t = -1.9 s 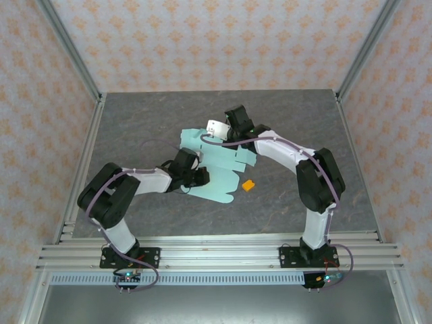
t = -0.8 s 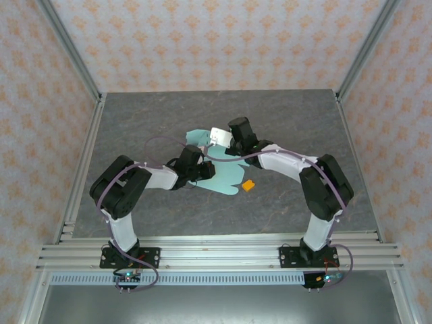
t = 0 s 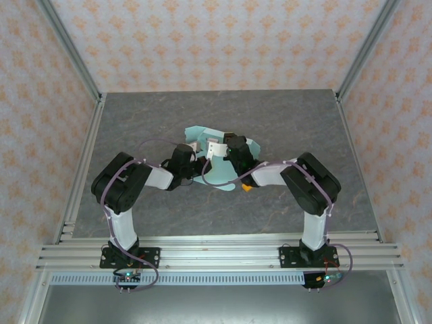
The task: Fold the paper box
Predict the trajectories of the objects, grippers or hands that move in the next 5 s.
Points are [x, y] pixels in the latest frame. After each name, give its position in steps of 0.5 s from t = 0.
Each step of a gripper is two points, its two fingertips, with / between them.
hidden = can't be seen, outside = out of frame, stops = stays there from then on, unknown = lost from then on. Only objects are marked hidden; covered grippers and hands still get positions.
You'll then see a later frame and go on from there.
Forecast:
robot's left gripper: [210, 164]/[211, 164] [204, 164]/[206, 163] [189, 159]/[195, 157] [153, 145]/[160, 141] [166, 134]/[173, 132] [184, 140]/[191, 139] [188, 140]/[193, 140] [193, 140]/[197, 143] [192, 139]/[196, 144] [182, 135]/[184, 142] [180, 131]/[182, 138]

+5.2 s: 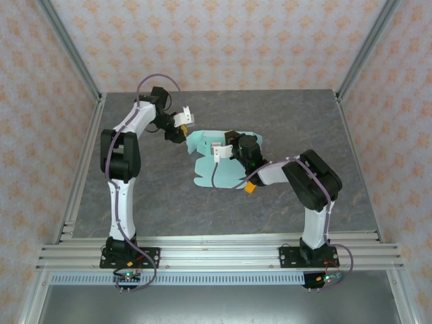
robot's left gripper: [186, 133]/[187, 140] [195, 138]/[194, 143] [200, 140]/[199, 146] [201, 139]/[201, 146] [204, 138]/[206, 144] [203, 138]/[207, 144] [204, 137]/[208, 143] [203, 137]/[209, 143] [203, 137]/[210, 142] [204, 137]/[210, 141] [201, 135]/[209, 141]

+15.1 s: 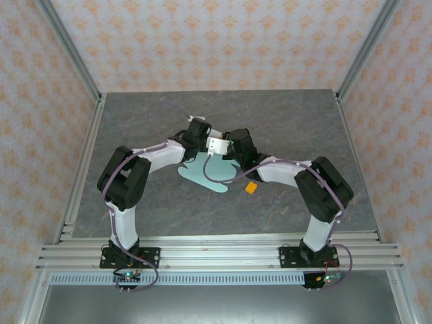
light teal paper box: [215, 159] [213, 159] [213, 160] [212, 160] [210, 158] [207, 155] stops
robot's left gripper: [197, 139]/[200, 139] [195, 138]/[200, 138] [195, 139]/[202, 140] [195, 141]/[202, 142] [201, 141]/[203, 141] [190, 138]/[191, 138] [186, 135]/[188, 135] [187, 136]/[188, 136] [187, 136]/[188, 136] [185, 139]/[187, 140] [185, 139]/[187, 139]
robot's right gripper: [222, 136]/[222, 136] [221, 137]/[221, 137] [223, 137]/[223, 137] [223, 138]/[223, 138] [222, 136]/[222, 136] [222, 141]/[225, 132] [220, 126]/[236, 115] [221, 120]/[237, 119] [220, 127]/[233, 128] [219, 132]/[231, 135] [215, 130]/[224, 135]

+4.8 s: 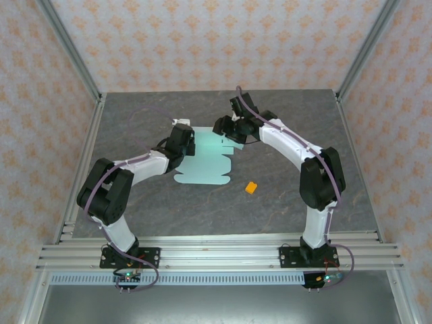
robot's right gripper: [216, 131]/[227, 136] [214, 129]/[220, 133] [215, 130]/[217, 132] [217, 128]/[224, 136] [228, 137]/[241, 144] [224, 146]/[239, 152] [224, 142]/[236, 147] [229, 146]/[236, 147] [227, 144]/[232, 144] [220, 145]/[225, 146] [216, 148]/[220, 148]

